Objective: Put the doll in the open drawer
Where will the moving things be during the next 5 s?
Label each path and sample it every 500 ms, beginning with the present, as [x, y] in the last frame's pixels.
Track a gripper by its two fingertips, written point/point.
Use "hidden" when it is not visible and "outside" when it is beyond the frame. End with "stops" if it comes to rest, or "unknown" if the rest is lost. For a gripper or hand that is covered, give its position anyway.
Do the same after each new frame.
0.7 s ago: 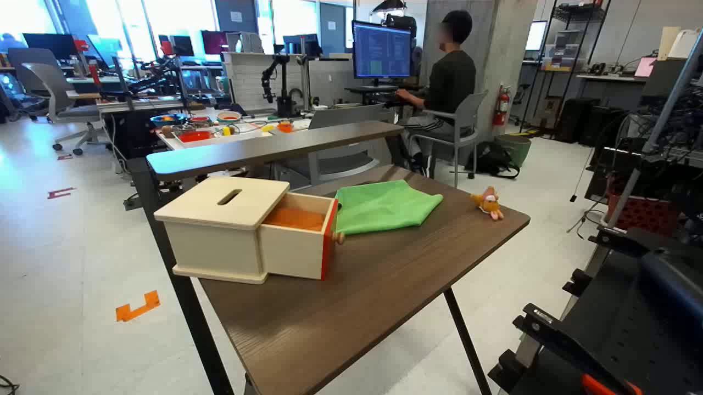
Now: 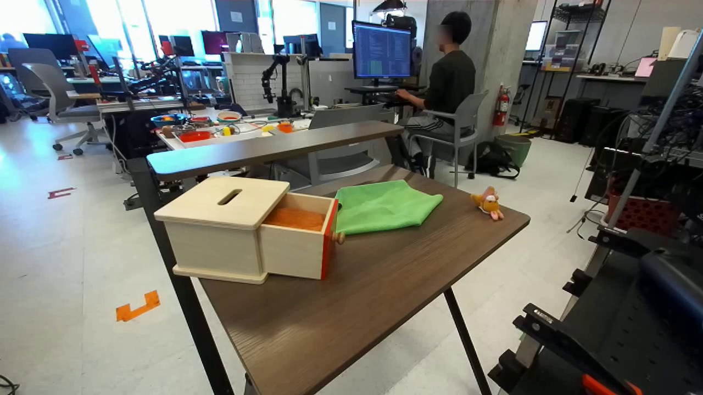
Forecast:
small orange plush doll: [488, 203] [488, 203] [488, 203] [488, 203] [484, 203] [480, 203] [476, 203] [432, 180] [389, 156] [344, 165] [314, 192]
gripper: outside [541, 42]/[506, 34] [548, 123]/[511, 125] [542, 173]/[504, 178] [526, 192]/[490, 197] [507, 199]/[473, 205] [484, 201]/[468, 204] [469, 183]/[464, 183] [416, 147]/[410, 147] [336, 159]/[329, 159] [323, 192]/[317, 192]

